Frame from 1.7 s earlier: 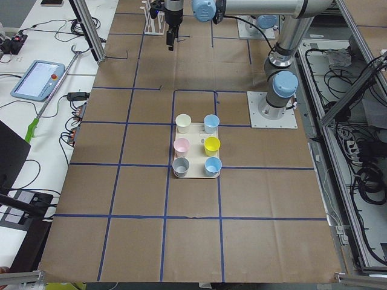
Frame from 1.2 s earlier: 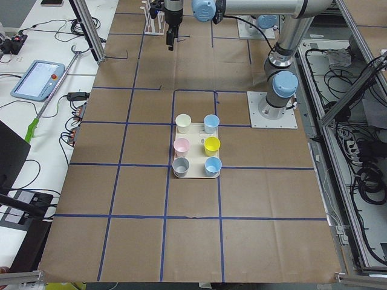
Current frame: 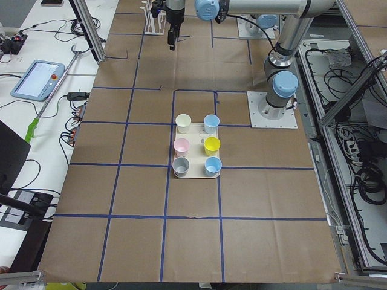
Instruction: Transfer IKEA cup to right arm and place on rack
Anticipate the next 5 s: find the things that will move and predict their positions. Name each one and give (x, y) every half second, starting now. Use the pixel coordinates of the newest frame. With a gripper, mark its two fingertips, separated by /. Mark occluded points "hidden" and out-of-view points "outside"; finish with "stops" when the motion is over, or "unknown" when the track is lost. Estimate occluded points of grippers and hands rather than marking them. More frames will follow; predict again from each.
cream cup: (183, 123) (183, 123) (183, 123) (183, 123) (183, 123) (183, 123) (183, 123) (182, 123) (180, 121) (178, 120) (169, 99)
robot's left gripper: (173, 51)/(177, 39) (181, 67)/(185, 54) (187, 93)/(189, 79) (186, 102)/(188, 88) (183, 112)/(185, 97) (184, 120)/(185, 106) (186, 123)/(187, 109) (186, 122)/(186, 112) (185, 118)/(185, 118) (179, 113)/(179, 113) (169, 97)/(169, 97)

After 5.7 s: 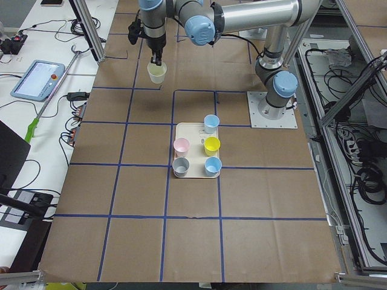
cream cup: (157, 72) (150, 56) (144, 39) (147, 31) (152, 24) (156, 20) stops
robot's left gripper: (160, 66)/(160, 65) (150, 47)/(151, 47) (148, 35)/(148, 35) (153, 24)/(154, 24) (159, 20)/(159, 20) (163, 15)/(164, 15) stops
robot's right gripper: outside/(169, 3) (167, 5)/(175, 13) (165, 10)/(173, 20) (164, 15)/(172, 26) (162, 14)/(170, 26) (161, 9)/(169, 23) (158, 9)/(167, 23) (154, 13)/(163, 27) stops

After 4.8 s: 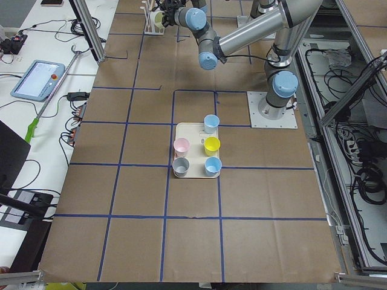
cream cup: (157, 19) (158, 20) (157, 19) (156, 18) (155, 16) (148, 10) hidden hidden hidden hidden hidden
robot's left gripper: (164, 15)/(164, 14) (164, 15)/(164, 14) (164, 15)/(164, 13) (160, 19)/(169, 7) (163, 25)/(172, 10) (163, 38)/(169, 21) (159, 51)/(161, 34) (170, 51)/(169, 37) (178, 53)/(178, 40) (183, 53)/(183, 41) (193, 69)/(194, 56)
robot's right gripper: (154, 13)/(163, 28) (154, 17)/(161, 28) (154, 17)/(161, 28) (154, 17)/(161, 28) (150, 13)/(157, 24) (144, 6)/(147, 13) outside outside outside outside outside

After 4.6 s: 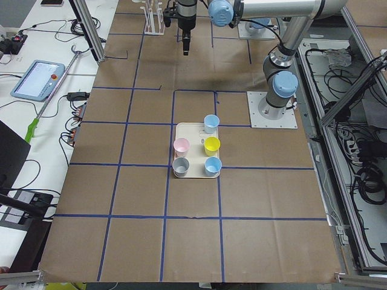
cream cup: hidden hidden (136, 2) (137, 4) (139, 8) (141, 11) stops
light blue cup: (211, 124) (211, 124) (211, 124) (211, 124) (211, 124) (211, 124) (211, 124) (211, 124) (210, 124) (209, 124) (201, 112)
robot's left gripper: (186, 55)/(186, 43) (197, 76)/(198, 63) (211, 97)/(212, 83) (212, 107)/(213, 92) (210, 113)/(209, 99) (209, 120)/(208, 105) (213, 122)/(211, 109) (213, 123)/(212, 111) (212, 118)/(212, 117) (209, 118)/(209, 117) (204, 110)/(204, 109)
robot's right gripper: outside outside (135, 3)/outside (136, 5)/outside (136, 6)/outside (138, 7)/(138, 0) (139, 7)/outside outside outside outside outside

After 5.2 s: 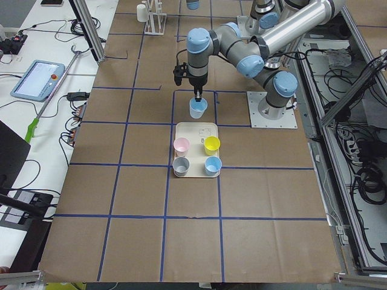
light blue cup: (198, 108) (179, 91) (161, 74) (143, 58) (135, 51) (138, 42) (143, 33) (152, 23) (157, 19) (160, 16) (161, 15)
robot's left gripper: (199, 102)/(199, 101) (182, 87)/(182, 87) (166, 70)/(166, 69) (148, 53)/(148, 53) (141, 46)/(141, 46) (140, 39)/(140, 38) (150, 31)/(151, 30) (160, 21)/(161, 20) (166, 17)/(166, 16) (168, 15)/(168, 15) (168, 14)/(168, 14)
robot's right gripper: outside outside/(146, 0) outside/(150, 7) (150, 1)/(154, 13) outside/(157, 13) (154, 1)/(159, 15) (154, 1)/(159, 15) (154, 2)/(159, 16) (153, 1)/(159, 16) (153, 8)/(159, 22) (153, 8)/(159, 23)

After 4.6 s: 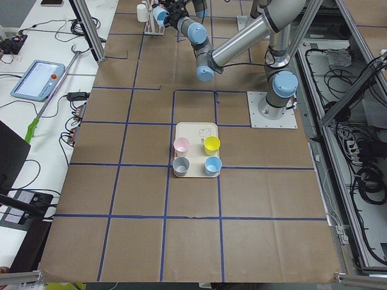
robot's left gripper: (168, 15)/(168, 14) (168, 14)/(168, 14) (167, 14)/(168, 14) (167, 14)/(168, 14) (167, 14)/(168, 13) (163, 16)/(169, 12) (159, 19)/(172, 9) (153, 25)/(166, 14) (146, 41)/(156, 27) (141, 60)/(145, 44) (154, 65)/(156, 51)
robot's right gripper: (153, 9)/(160, 23) (153, 8)/(159, 23) (153, 8)/(159, 23) (152, 8)/(158, 22) (152, 10)/(157, 22) (152, 11)/(157, 21) (152, 11)/(156, 21) (150, 9)/(154, 18) (143, 1)/(145, 8) outside outside

